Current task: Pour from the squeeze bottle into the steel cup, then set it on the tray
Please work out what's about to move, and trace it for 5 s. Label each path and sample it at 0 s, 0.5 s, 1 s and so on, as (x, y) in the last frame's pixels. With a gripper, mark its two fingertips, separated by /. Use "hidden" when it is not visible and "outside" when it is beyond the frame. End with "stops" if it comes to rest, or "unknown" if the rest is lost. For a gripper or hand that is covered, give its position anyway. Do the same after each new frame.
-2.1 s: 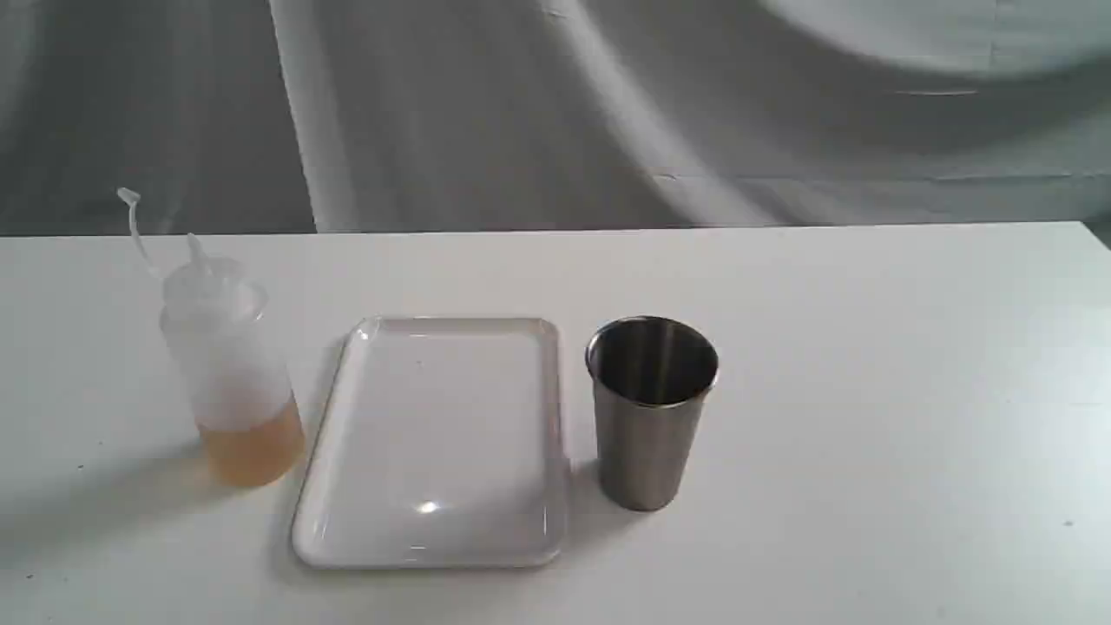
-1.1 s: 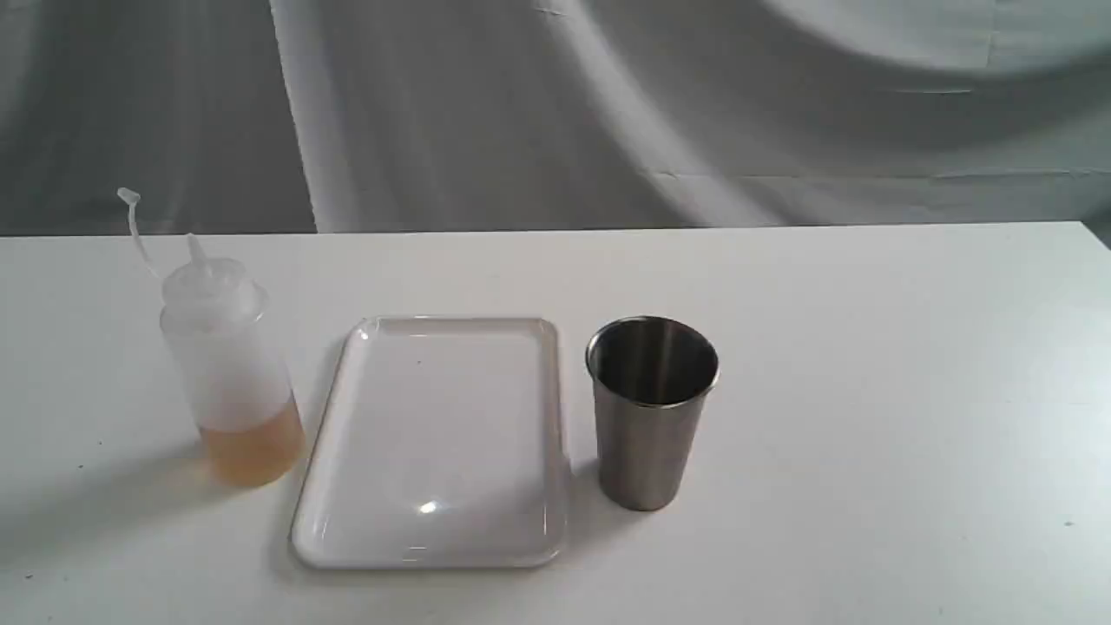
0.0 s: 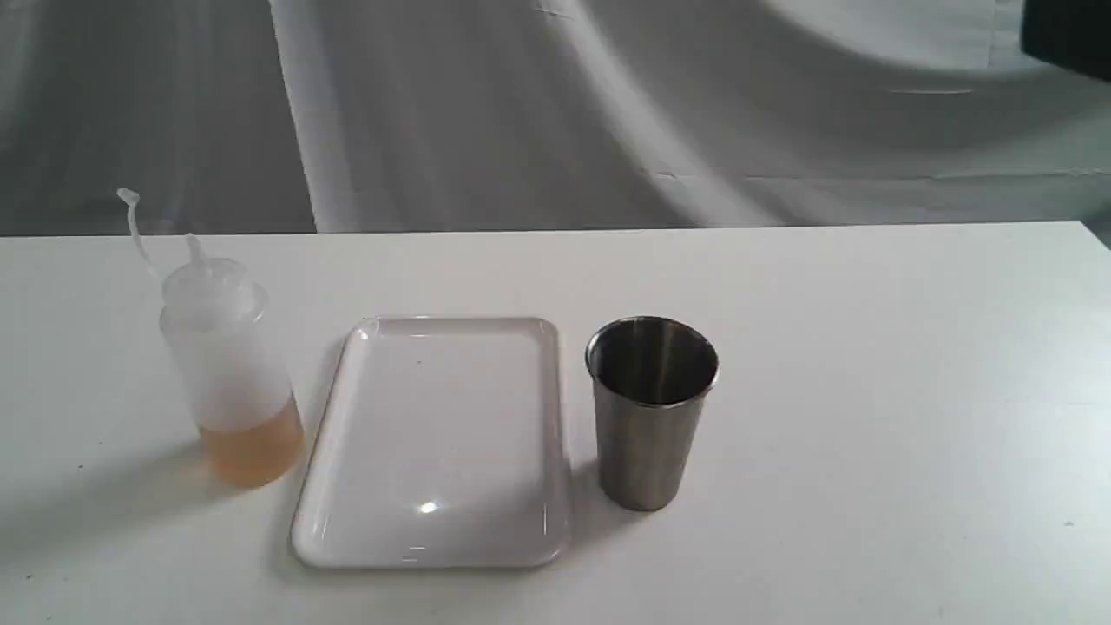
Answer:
robot's right gripper: (1053, 9)/(1053, 9) (804, 36)/(804, 36) (385, 270)/(385, 270) (291, 375)/(291, 375) (267, 409)/(267, 409) (266, 425)/(269, 423) (213, 464)/(326, 397) (214, 458)/(332, 394) (200, 450)/(317, 388) (174, 437)/(288, 374) (201, 430)/(309, 370)

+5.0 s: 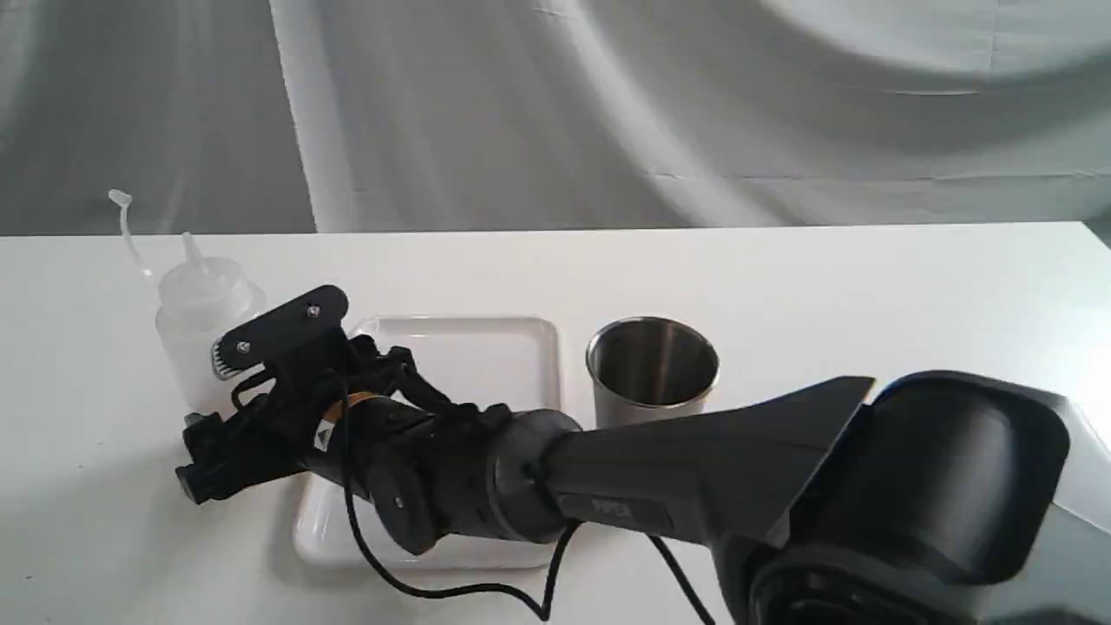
translucent squeeze bottle with amber liquid: (226, 371) (226, 371) (228, 369) (211, 319) (215, 231) (377, 148) (650, 196) (922, 243) (972, 264) (906, 352) (914, 314)
robot's right gripper: (201, 430)/(309, 370) (183, 408)/(291, 347) (190, 423)/(292, 362) (199, 424)/(282, 372) (155, 292)/(249, 231) (356, 187)/(451, 130) (756, 143)/(859, 81) (878, 315)/(981, 249) (930, 340)/(1028, 263) (900, 408)/(962, 314) (893, 357)/(969, 272)

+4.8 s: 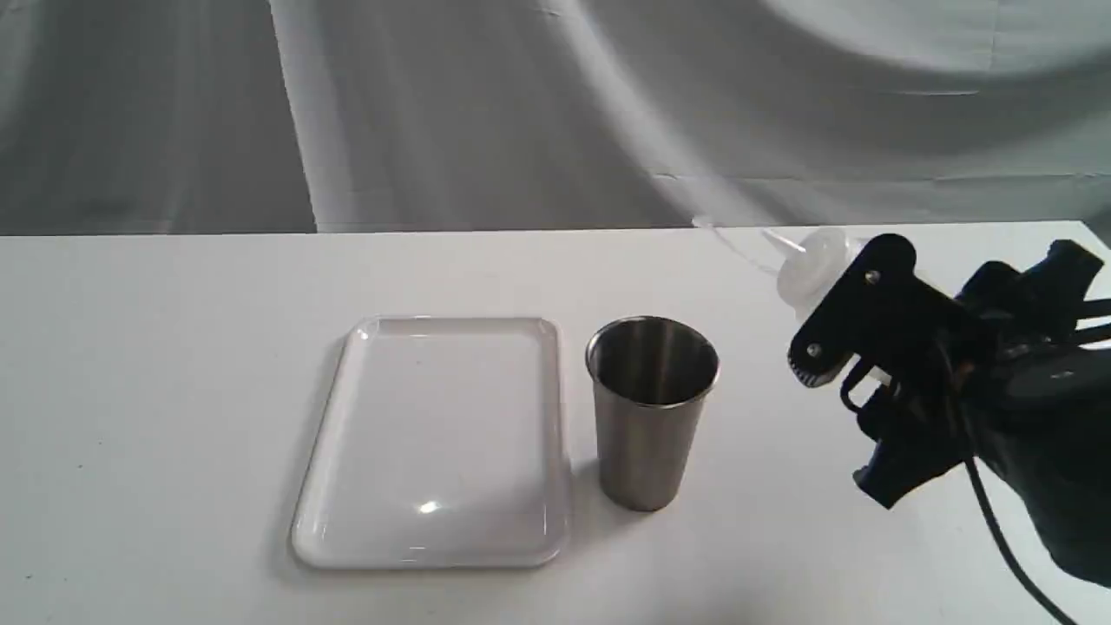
translucent squeeze bottle with amber liquid: (915, 326) (913, 295) (859, 302) (863, 307) (866, 322) (873, 322) (881, 320) (889, 313) (884, 295) (878, 281) (875, 273)
robot's right gripper: (896, 396)/(966, 310) (892, 360)/(963, 274) (856, 368)/(913, 281) (864, 358)/(911, 267) (870, 377)/(908, 283) (883, 372)/(909, 274) (901, 367)/(915, 266) (911, 356)/(920, 254) (916, 356)/(914, 254) (905, 319)/(892, 216) (910, 318)/(886, 217)

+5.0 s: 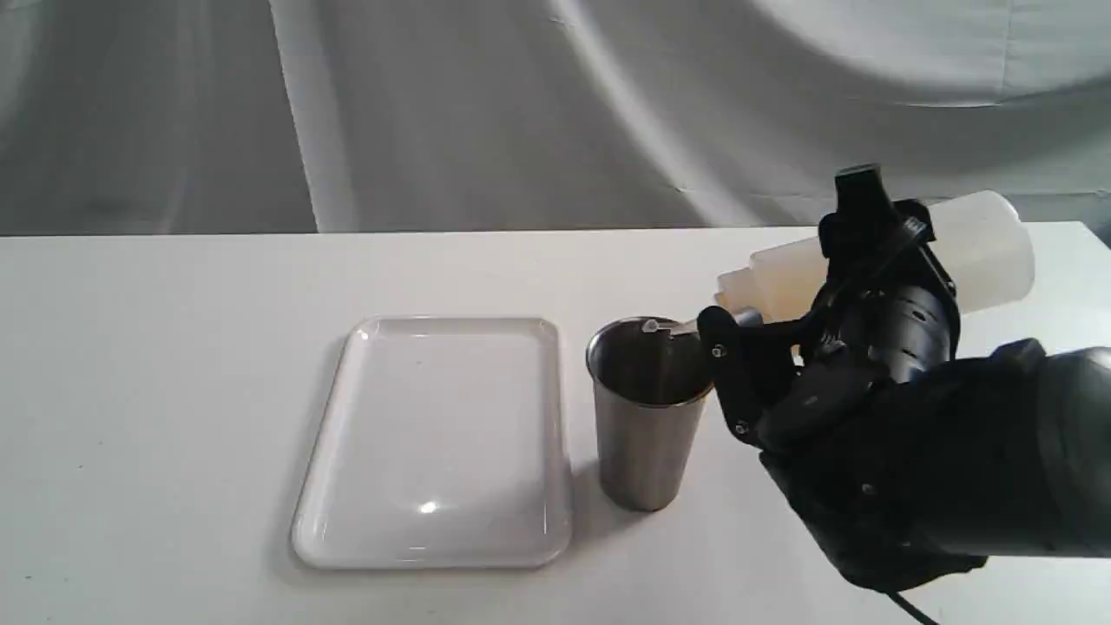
translucent squeeze bottle with amber liquid: (875, 273) (876, 271) (874, 272) (871, 271) (871, 271) (881, 273) (928, 282) (976, 291) (968, 268) (738, 114) (548, 60)
robot's right gripper: (910, 318)/(886, 217) (913, 318)/(884, 218) (914, 317)/(882, 218) (909, 318)/(874, 220) (909, 317)/(873, 220) (905, 318)/(879, 218) (873, 316)/(913, 220) (939, 326)/(1078, 309) (931, 318)/(1072, 310) (690, 122)/(813, 93) (490, 83)/(600, 46)

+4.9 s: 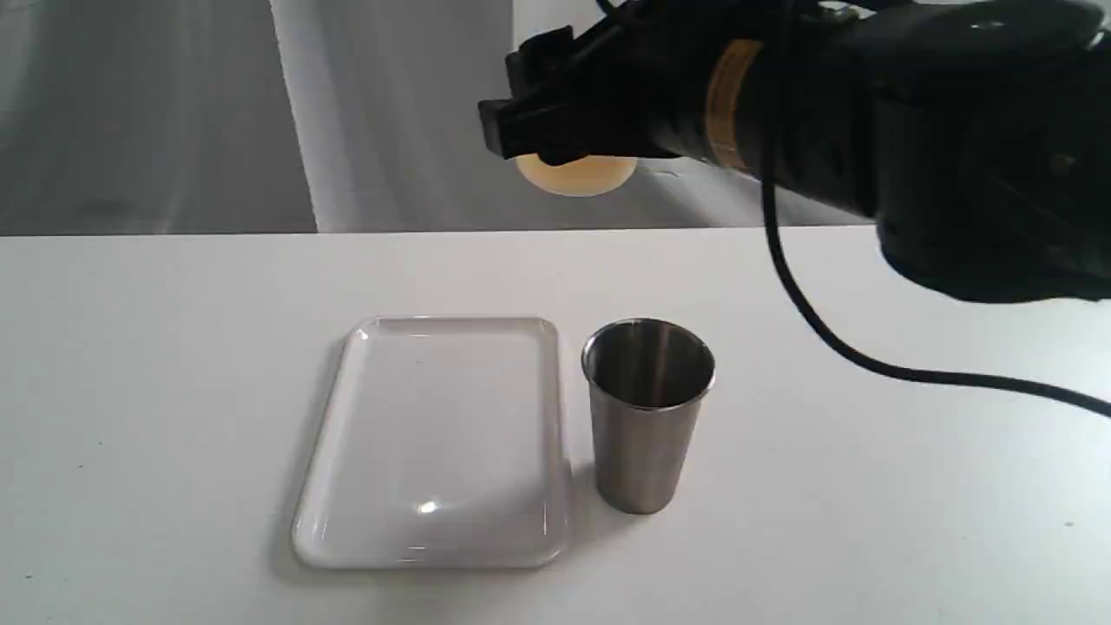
translucent squeeze bottle with amber liquid: (575, 49) (443, 104) (347, 198) (378, 299) (396, 340) (402, 346) (408, 352) (414, 355) stops
robot's right gripper: (523, 68)/(637, 34) (411, 151)/(505, 98) (320, 268)/(398, 204) (348, 353)/(422, 302) (368, 383)/(441, 335) (378, 393)/(448, 343) (385, 397)/(456, 348) (377, 394)/(463, 337) (368, 368)/(461, 309) (336, 190)/(451, 133) (443, 72)/outside

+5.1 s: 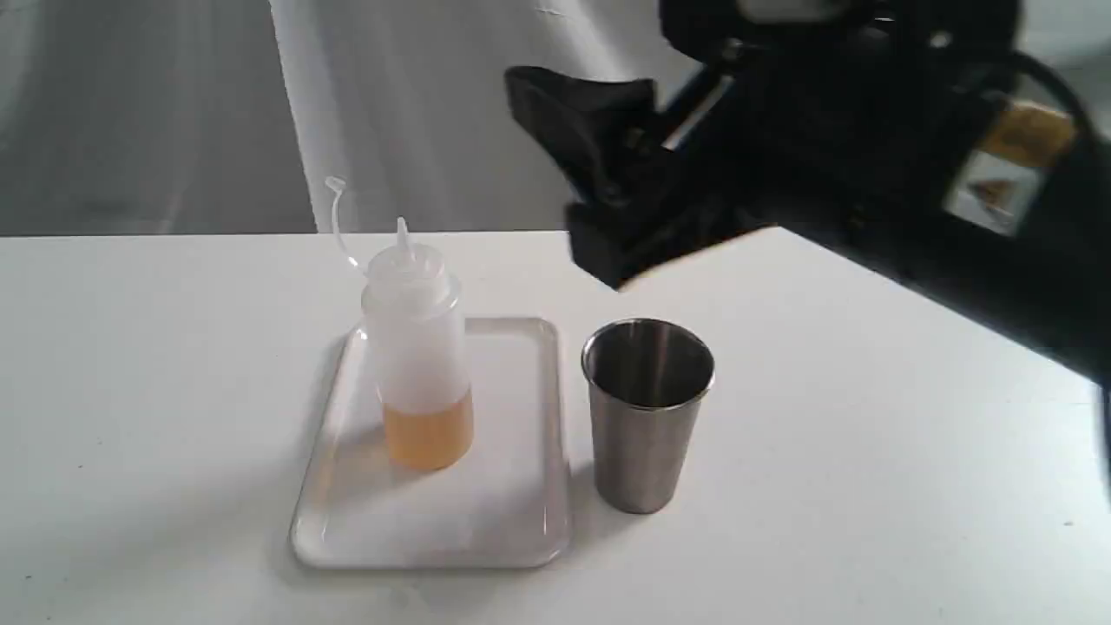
robot's right gripper: (529, 81)/(669, 3) (954, 175)/(955, 175) (925, 398)/(925, 398) (1065, 496)/(1065, 496) outside outside outside outside stops

